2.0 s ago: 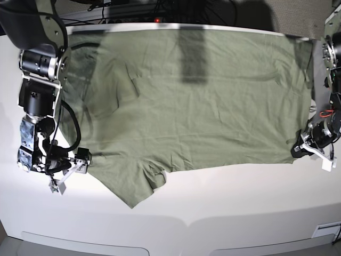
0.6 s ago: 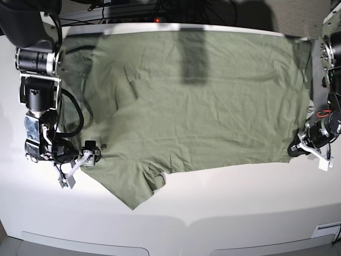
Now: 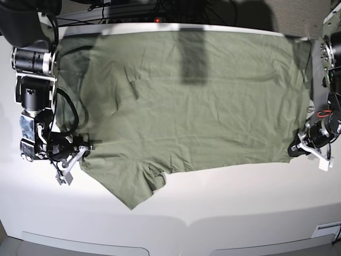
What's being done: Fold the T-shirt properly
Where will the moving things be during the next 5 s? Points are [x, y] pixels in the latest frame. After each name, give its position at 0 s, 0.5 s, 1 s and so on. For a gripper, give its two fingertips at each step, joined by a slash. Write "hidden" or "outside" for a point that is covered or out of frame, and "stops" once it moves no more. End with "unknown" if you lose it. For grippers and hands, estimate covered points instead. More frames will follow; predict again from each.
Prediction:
green T-shirt: [178, 105] [177, 105] [171, 111] [169, 106] [168, 100] [164, 95] [161, 88] [160, 78] [159, 74] stops
left gripper: [88, 151]/[87, 145] [84, 151]/[83, 146] [73, 166]/[72, 162] [67, 155]/[67, 151] [62, 144]/[62, 139] [64, 133]/[63, 129] [62, 118]/[62, 113] [56, 96]/[56, 91] [52, 96]/[59, 89] [51, 111]/[67, 99] [69, 101]/[88, 91]
right gripper: [289, 150]/[290, 155] [288, 150]/[290, 155] [282, 159]/[284, 164] [284, 153]/[285, 158] [285, 146]/[287, 151] [286, 123]/[287, 128] [287, 105]/[289, 110] [290, 93]/[292, 98] [291, 95]/[293, 100] [290, 105]/[293, 110] [258, 87]/[261, 92]

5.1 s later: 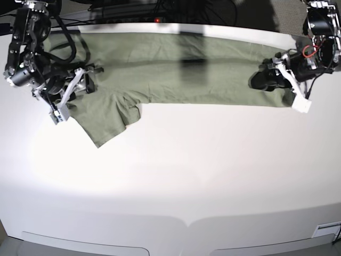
green T-shirt: [159, 74] [159, 84] [160, 105] [161, 114] [161, 113] [161, 113] [161, 113] [161, 112] [162, 111] stops
left gripper: [74, 98]/[92, 89] [78, 105]/[93, 95] [85, 127]/[93, 119] [82, 150]/[87, 139] [72, 190]/[69, 171] [85, 180]/[84, 165] [99, 169]/[98, 160] [106, 163]/[106, 157] [106, 136]/[106, 132] [94, 103]/[95, 98] [81, 84]/[82, 81]
right gripper: [250, 82]/[254, 87] [250, 82]/[254, 88] [248, 102]/[252, 108] [248, 113]/[252, 119] [248, 111]/[252, 117] [248, 111]/[252, 117] [247, 110]/[251, 116] [247, 110]/[251, 116] [247, 110]/[251, 116] [250, 122]/[254, 128] [253, 128]/[256, 134]

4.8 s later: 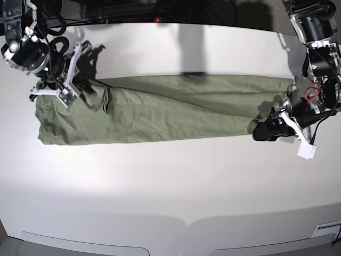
green T-shirt: [161, 109] [161, 108] [162, 108] [161, 108] [160, 108] [159, 108] [158, 108] [158, 110] [161, 113] [164, 114] [167, 115]
left gripper: [82, 85]/[84, 82] [78, 83]/[80, 79] [74, 108]/[77, 105] [64, 126]/[67, 123] [56, 132]/[60, 128] [49, 135]/[55, 131] [49, 137]/[60, 131] [67, 125]/[79, 120] [75, 123]/[88, 120] [79, 126]/[93, 123] [83, 136]/[96, 132]
right gripper: [254, 133]/[256, 139] [252, 121]/[255, 127] [252, 110]/[255, 116] [251, 108]/[255, 114] [251, 108]/[255, 114] [251, 108]/[255, 114] [238, 107]/[241, 113] [237, 96]/[241, 102] [261, 95]/[264, 101] [269, 101]/[272, 107] [268, 107]/[271, 113]

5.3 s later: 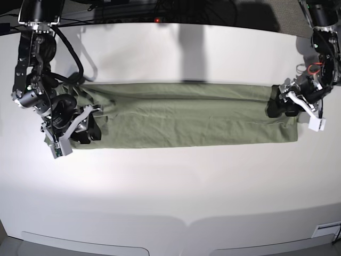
green T-shirt: [168, 115] [168, 115] [168, 115] [168, 115] [168, 115] [168, 116] [157, 116] [146, 117] [138, 116] [136, 116] [146, 117]
left gripper: [85, 142]/[98, 138] [86, 142]/[99, 137] [86, 141]/[99, 136] [86, 142]/[99, 137] [86, 147]/[98, 142] [85, 151]/[98, 146] [97, 164]/[110, 161] [104, 173]/[118, 169] [104, 173]/[118, 170] [101, 172]/[114, 168] [79, 167]/[92, 164]
right gripper: [267, 110]/[271, 116] [280, 112]/[283, 119] [290, 117]/[293, 124] [278, 119]/[281, 125] [278, 112]/[281, 117] [276, 116]/[278, 121] [249, 128]/[251, 133] [209, 128]/[211, 133] [169, 120]/[171, 125] [156, 117]/[160, 123] [184, 115]/[192, 122]

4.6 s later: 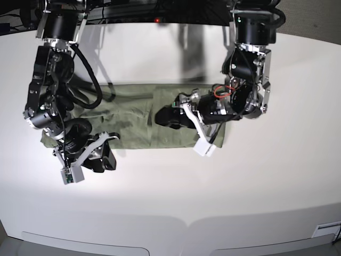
green T-shirt: [136, 116] [148, 117] [159, 119] [164, 120] [164, 121] [164, 121] [173, 123] [194, 130] [208, 134] [211, 133] [215, 133]
left gripper: [100, 171]/[113, 167] [74, 166]/[87, 163] [71, 156]/[78, 150] [76, 133]/[79, 124] [86, 121]/[89, 113] [99, 119]/[102, 113] [111, 124]/[113, 119] [163, 152]/[165, 146] [212, 165]/[213, 159] [217, 164]/[218, 158] [245, 153]/[246, 147]
right gripper: [156, 117]/[159, 124] [191, 115]/[201, 121] [216, 119]/[229, 124] [221, 124]/[234, 128] [220, 124]/[233, 129] [220, 124]/[233, 129] [220, 124]/[233, 129] [219, 125]/[232, 130] [226, 127]/[239, 134] [243, 131]/[258, 140] [272, 137]/[287, 145]

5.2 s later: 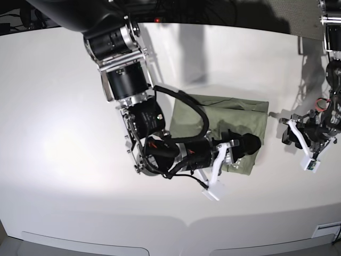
green T-shirt: [216, 132] [215, 132] [215, 132] [220, 135] [224, 124] [223, 119] stops
left gripper: [258, 147]/[259, 141] [221, 177]/[213, 159] [190, 158]/[183, 139] [189, 140]/[178, 121] [200, 97]/[196, 79] [202, 84]/[200, 66] [179, 109]/[186, 95] [121, 94]/[134, 83] outside outside outside
right gripper: [285, 140]/[300, 147] [241, 141]/[258, 148] [229, 119]/[245, 123] [235, 119]/[251, 123] [246, 122]/[261, 126] [248, 129]/[263, 134] [247, 139]/[263, 146] [262, 109]/[278, 115] outside outside outside

